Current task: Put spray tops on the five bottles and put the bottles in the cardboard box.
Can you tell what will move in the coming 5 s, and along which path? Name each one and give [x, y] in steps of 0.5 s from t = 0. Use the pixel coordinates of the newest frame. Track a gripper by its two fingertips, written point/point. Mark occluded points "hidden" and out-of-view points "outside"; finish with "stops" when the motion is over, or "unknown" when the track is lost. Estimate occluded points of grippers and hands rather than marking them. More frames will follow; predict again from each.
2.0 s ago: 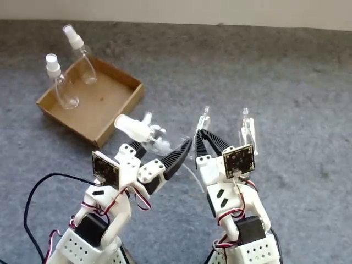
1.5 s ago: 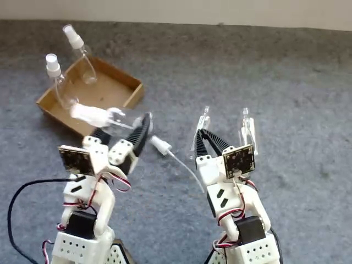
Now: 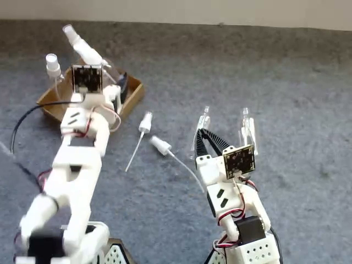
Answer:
clear bottle with white spray top: [100, 66] [102, 66] [102, 66] [103, 65] [105, 66] [108, 67] stops
left gripper: [95, 76]/[126, 72] [97, 75]/[124, 71] [98, 74]/[123, 71] [98, 74]/[124, 70] [98, 74]/[128, 71] [97, 74]/[132, 71] [98, 75]/[134, 73] [99, 79]/[135, 78] [100, 83]/[136, 84] [97, 87]/[136, 91] [101, 104]/[145, 108]
right gripper: [199, 129]/[202, 129] [199, 129]/[202, 129] [199, 129]/[202, 129] [199, 129]/[202, 129] [199, 129]/[202, 129] [199, 129]/[202, 129] [199, 129]/[202, 129] [199, 129]/[202, 129] [199, 129]/[202, 129] [199, 129]/[202, 129] [210, 129]/[213, 129]

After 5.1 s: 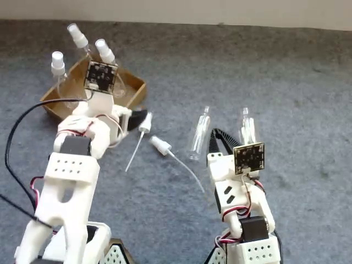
clear plastic bottle: [200, 134] [200, 134] [200, 134] [200, 134] [200, 134] [200, 134] [199, 133] [198, 131] [199, 113] [202, 82] [189, 92]
left gripper: [102, 108]/[147, 112] [123, 133]/[160, 146] [132, 141]/[164, 156] [145, 137]/[176, 153] [165, 123]/[192, 138] [184, 120]/[208, 132] [189, 121]/[211, 132] [190, 122]/[210, 132] [192, 105]/[213, 114] [194, 76]/[220, 84] [177, 85]/[208, 94]
right gripper: [213, 129]/[216, 129] [217, 129]/[220, 128] [243, 128]/[247, 128] [251, 132]/[254, 131] [251, 135]/[254, 134] stops

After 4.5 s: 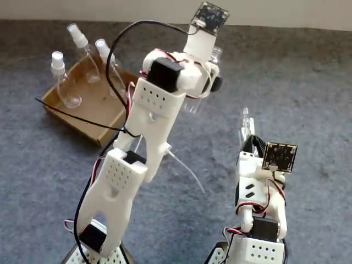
clear plastic bottle: [202, 82] [189, 92] [175, 102] [143, 126] [125, 135] [108, 133] [94, 131] [83, 130] [76, 129] [78, 130] [91, 132]
white spray top with tube: [173, 157] [173, 157] [173, 157] [173, 157] [173, 157] [173, 157] [173, 157] [173, 157] [173, 157] hidden [191, 122]
left gripper: [194, 76]/[220, 84] [177, 85]/[208, 94] [161, 94]/[197, 105] [128, 116]/[167, 123] [112, 129]/[150, 132] [93, 131]/[130, 130] [78, 130]/[115, 126] [67, 129]/[104, 122] [61, 128]/[98, 120] [62, 128]/[99, 121] [75, 130]/[111, 126]
right gripper: [251, 136]/[254, 135] [251, 137]/[254, 136] [250, 137]/[254, 137] [247, 137]/[250, 137] [249, 143]/[253, 142] [233, 146]/[241, 144] [204, 146]/[215, 142] [170, 145]/[184, 138] [152, 148]/[166, 139] [155, 151]/[166, 142] [169, 127]/[178, 120]

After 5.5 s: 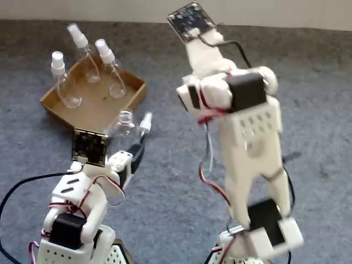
clear plastic bottle: [121, 138] [141, 148] [174, 170] [183, 176] [190, 182] stops
white spray top with tube: [207, 118] [222, 145] [237, 143] [237, 139] [237, 135] [239, 136] [241, 138] [232, 140] [231, 139] [241, 136] [240, 139]
left gripper: [108, 134]/[145, 135] [131, 140]/[167, 147] [164, 160]/[196, 176] [174, 165]/[203, 184] [181, 169]/[208, 190] stops
right gripper: [194, 98]/[207, 92] [207, 128]/[226, 119] [229, 127]/[252, 124] [230, 121]/[253, 119] [231, 117]/[255, 115] [232, 119]/[257, 117] [234, 122]/[259, 122] [225, 125]/[250, 123] [224, 126]/[250, 122] [234, 122]/[260, 121] [235, 124]/[260, 125]

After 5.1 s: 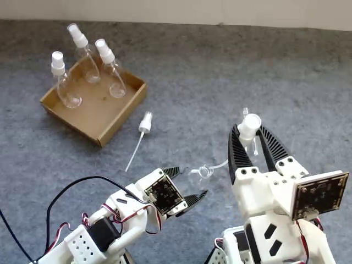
clear plastic bottle: [190, 182] [190, 182] [191, 179] [192, 176] [191, 176] [191, 176] [189, 174] [190, 175] [190, 175] [191, 176] [189, 174]
white spray top with tube: [239, 140] [219, 146] [207, 153] [205, 156] [205, 157] stops
left gripper: [181, 169]/[208, 190] [181, 169]/[208, 190] [183, 165]/[210, 187] [184, 163]/[210, 185] [183, 162]/[210, 185] [183, 162]/[209, 184] [181, 160]/[208, 183] [182, 161]/[209, 184] [183, 162]/[209, 184] [183, 162]/[209, 185] [181, 161]/[208, 182]
right gripper: [235, 125]/[260, 126] [213, 136]/[235, 131] [202, 142]/[221, 138] [201, 145]/[219, 141] [200, 146]/[218, 142] [200, 147]/[218, 142] [198, 148]/[217, 144] [199, 148]/[217, 144] [199, 150]/[218, 146] [200, 151]/[218, 147] [202, 153]/[220, 148]

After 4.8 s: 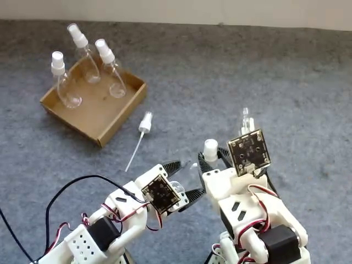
clear plastic bottle: [191, 176] [185, 171] [180, 164] [173, 151] [167, 141] [180, 151] [190, 160] [190, 160] [188, 161] [180, 156] [167, 143]
white spray top with tube: [204, 161] [201, 156] [196, 146] [183, 129] [173, 117] [188, 129] [200, 139] [200, 139] [196, 140] [185, 134] [167, 119]
left gripper: [183, 162]/[210, 185] [177, 158]/[205, 178] [172, 152]/[202, 168] [162, 141]/[196, 151] [154, 131]/[191, 138] [167, 138]/[205, 151] [178, 145]/[215, 162] [178, 145]/[214, 163] [176, 146]/[211, 163] [168, 141]/[203, 153] [152, 129]/[189, 135]
right gripper: [200, 152]/[218, 148] [206, 153]/[222, 148] [209, 154]/[224, 148] [210, 150]/[224, 144] [209, 146]/[222, 141] [226, 129]/[233, 126] [230, 114]/[233, 113] [218, 109]/[221, 108] [211, 113]/[215, 112] [208, 132]/[211, 130] [208, 141]/[212, 140]

